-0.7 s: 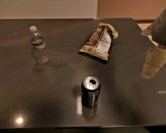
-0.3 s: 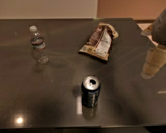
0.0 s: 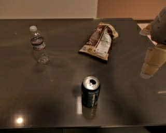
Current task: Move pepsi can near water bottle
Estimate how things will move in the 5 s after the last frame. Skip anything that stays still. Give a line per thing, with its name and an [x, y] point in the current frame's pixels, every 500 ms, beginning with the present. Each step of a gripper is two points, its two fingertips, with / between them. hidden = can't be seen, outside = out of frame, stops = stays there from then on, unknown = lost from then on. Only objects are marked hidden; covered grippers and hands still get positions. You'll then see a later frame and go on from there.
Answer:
dark blue pepsi can: [91, 92] [91, 92] [91, 92] [91, 92] [91, 92] [91, 92] [91, 92] [91, 92] [90, 93] [88, 82] [85, 72]
robot gripper: [140, 33]/[144, 77] [125, 36]/[132, 79] [115, 43]/[124, 84] [108, 49]/[120, 91] [100, 55]/[116, 100] [92, 63]/[111, 111] [87, 68]/[104, 113] [84, 73]/[97, 110] [84, 78]/[90, 101] [82, 69]/[87, 90] [80, 59]/[82, 78]

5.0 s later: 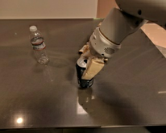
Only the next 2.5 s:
dark blue pepsi can: [85, 72] [73, 64] [64, 58] [60, 58] [59, 56] [58, 54]
robot gripper: [80, 59]/[82, 78] [70, 51]/[70, 68] [61, 46]/[60, 62] [57, 46]/[56, 61] [56, 45]/[54, 60] [55, 43]/[53, 57]

